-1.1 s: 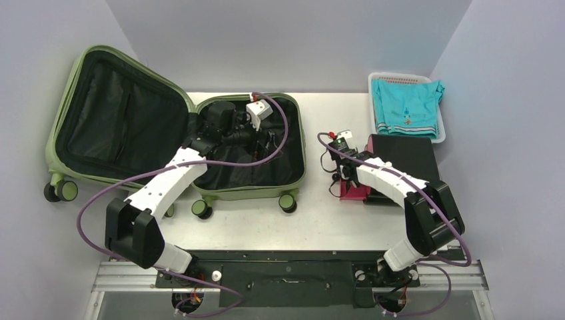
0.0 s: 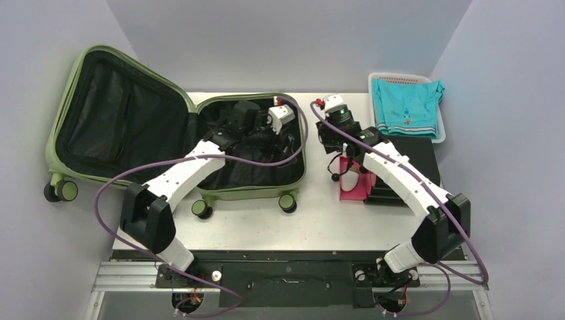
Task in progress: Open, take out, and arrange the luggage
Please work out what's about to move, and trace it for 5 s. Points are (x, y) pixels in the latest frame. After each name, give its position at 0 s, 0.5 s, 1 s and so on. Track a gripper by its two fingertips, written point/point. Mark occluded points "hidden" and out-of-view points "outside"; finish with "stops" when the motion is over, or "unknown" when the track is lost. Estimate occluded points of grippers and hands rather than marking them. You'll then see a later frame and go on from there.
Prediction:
black cabinet with pink drawers: (402, 170) (402, 170) (402, 170) (402, 170) (402, 170) (403, 170) (404, 170) (405, 170) (407, 170) (409, 170) (414, 171)
pink drawer with black knob: (362, 179) (362, 179) (362, 179) (362, 179) (366, 179) (369, 179) (373, 179) (378, 179) (385, 180) (392, 180) (399, 182)
left gripper: (276, 158)/(291, 149) (312, 174)/(328, 172) (320, 188)/(335, 183) (325, 193)/(339, 191) (331, 189)/(345, 184) (335, 185)/(348, 180) (338, 181)/(351, 175) (343, 182)/(356, 175) (350, 185)/(361, 179) (356, 189)/(367, 182) (356, 186)/(368, 179)
right gripper: (328, 153)/(343, 156) (394, 142)/(412, 145) (420, 152)/(433, 157) (412, 164)/(426, 171) (414, 163)/(428, 170) (416, 161)/(429, 168) (418, 160)/(431, 167) (419, 159)/(433, 166) (421, 160)/(435, 167) (423, 160)/(436, 167) (429, 155)/(443, 163)

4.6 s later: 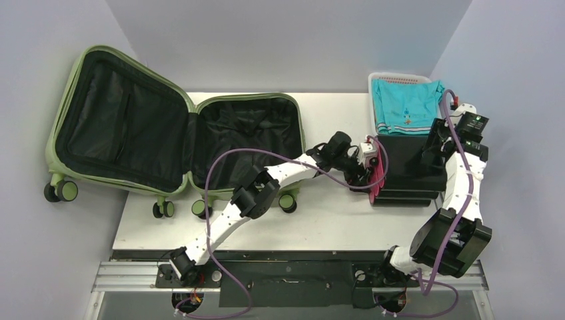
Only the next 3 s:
black cabinet with pink drawers: (410, 170) (416, 171) (422, 172) (429, 173) stops
pink drawer with black knob: (394, 180) (400, 182) (407, 184) (414, 186) stops
left gripper: (358, 190)/(369, 183) (355, 185)/(368, 177) (353, 180)/(366, 171) (351, 174)/(365, 165) (278, 142)/(294, 131) (205, 174)/(218, 160) (199, 187)/(208, 173)
right gripper: (424, 160)/(437, 167) (431, 154)/(445, 161) (438, 147)/(453, 155) (445, 141)/(461, 149) (406, 150)/(423, 153) (390, 192)/(401, 196) (383, 215)/(400, 218)

